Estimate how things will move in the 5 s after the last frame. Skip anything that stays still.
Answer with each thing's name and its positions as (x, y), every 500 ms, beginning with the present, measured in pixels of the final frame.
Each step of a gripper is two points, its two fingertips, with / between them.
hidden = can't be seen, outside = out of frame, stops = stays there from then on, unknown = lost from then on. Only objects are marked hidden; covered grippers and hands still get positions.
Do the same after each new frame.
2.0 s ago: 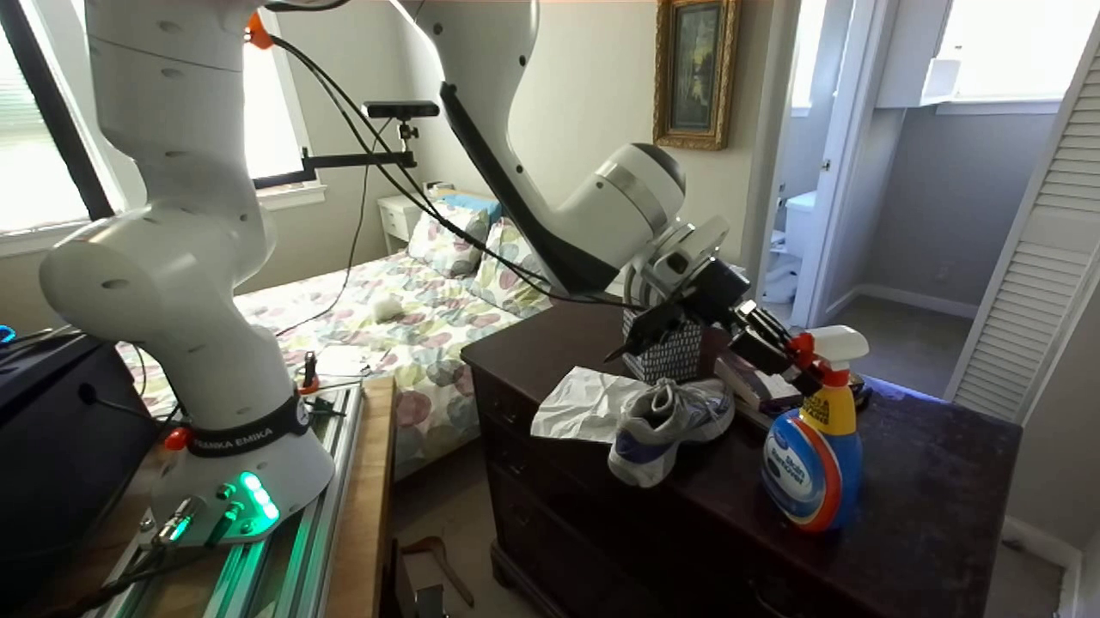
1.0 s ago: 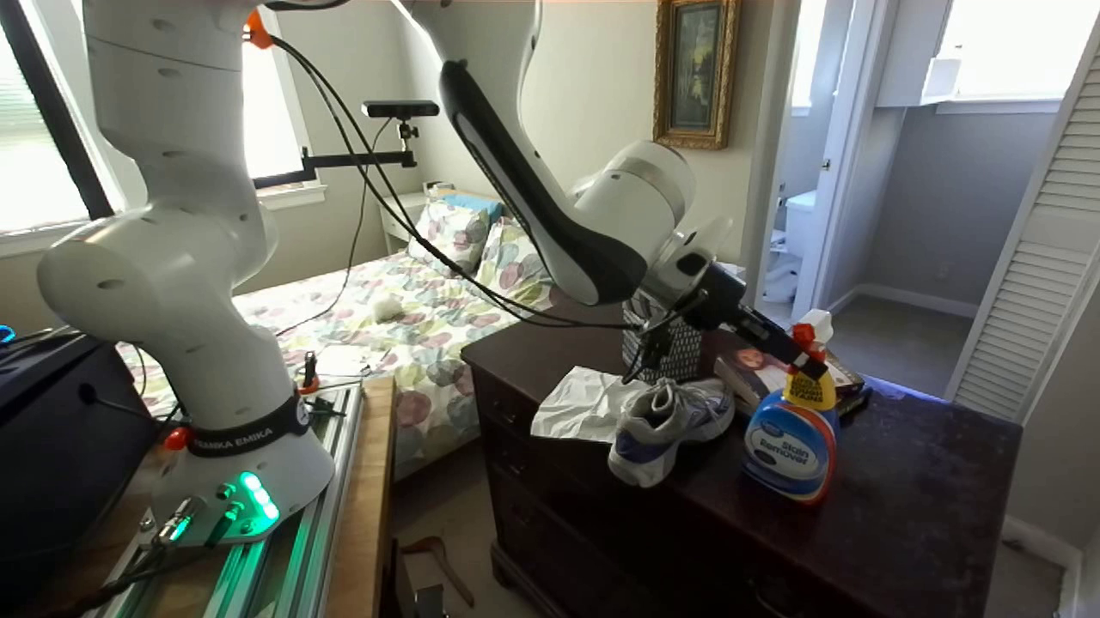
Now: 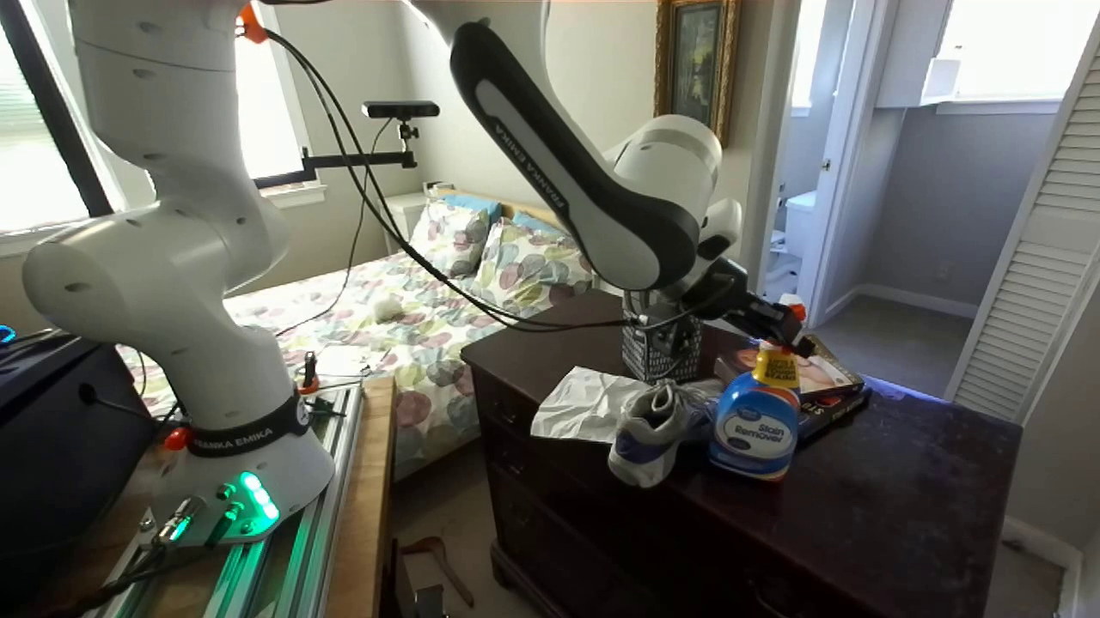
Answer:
gripper: (805, 353)/(802, 352) (801, 341)/(798, 341) (828, 366)/(808, 361) (832, 387)/(790, 366) (808, 386)/(773, 358) (800, 402)/(770, 372) (788, 397)/(758, 369) (785, 342)/(753, 322) (788, 343)/(755, 324) (796, 373)/(762, 349) (797, 359)/(761, 337)

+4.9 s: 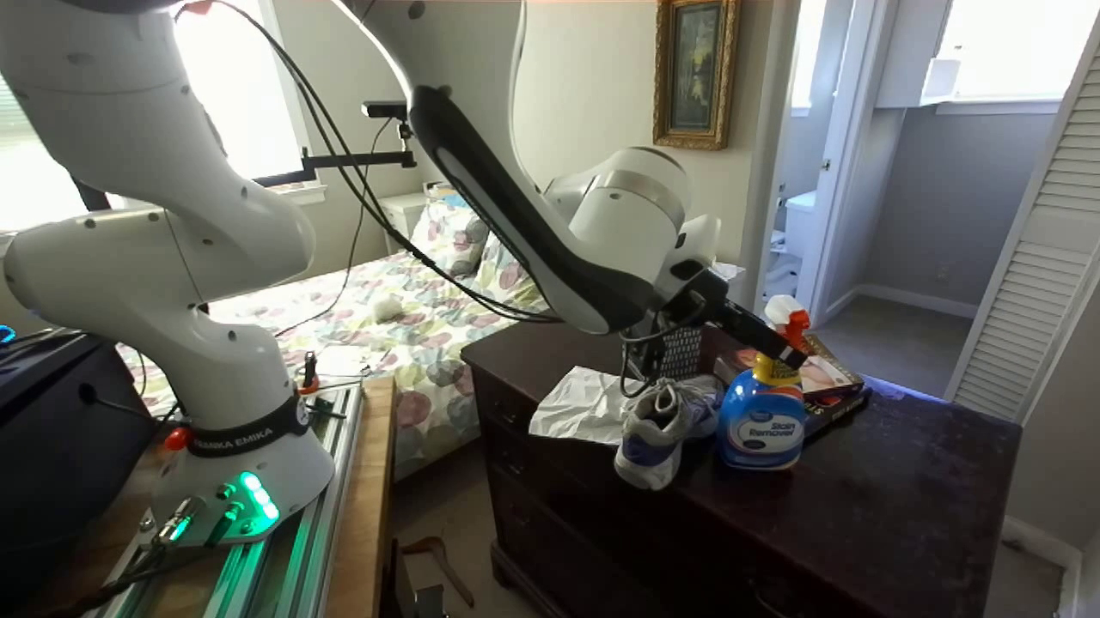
gripper: (797, 363)/(761, 340) (798, 363)/(761, 339) (795, 375)/(759, 347) (789, 364)/(753, 336) (783, 361)/(748, 333) (780, 359)/(746, 331) (787, 348)/(756, 326) (795, 344)/(772, 329) (796, 349)/(761, 326) (790, 380)/(756, 349) (751, 399)/(729, 360)

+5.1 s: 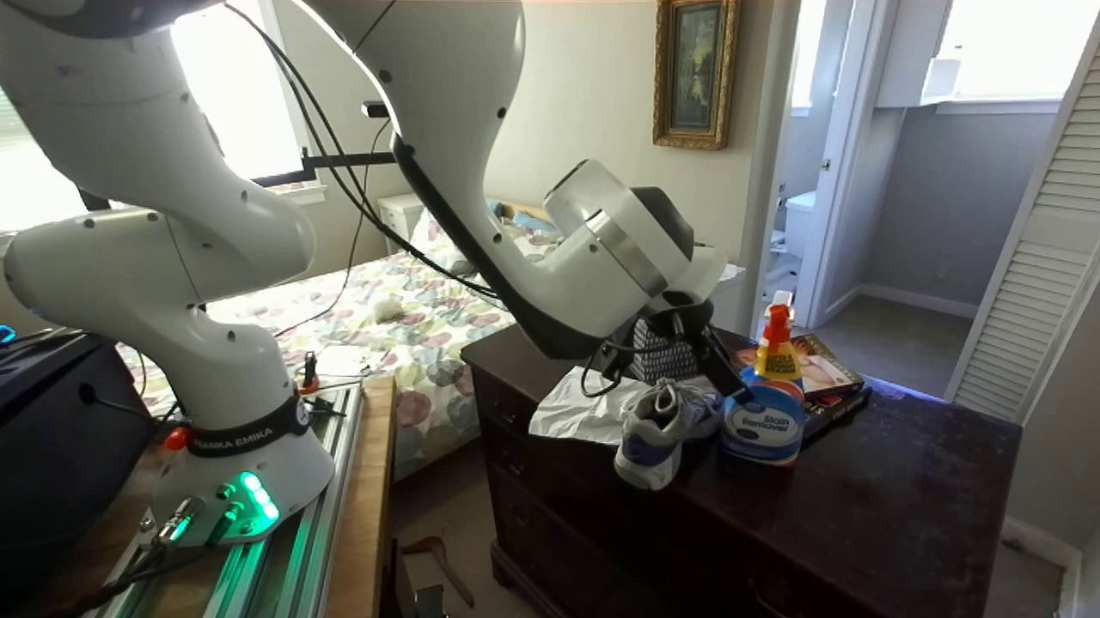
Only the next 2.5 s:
gripper: (746, 400)/(725, 360) (693, 416)/(679, 375) (671, 403)/(653, 366) (685, 373)/(653, 343) (679, 349)/(641, 318) (677, 330)/(634, 304)

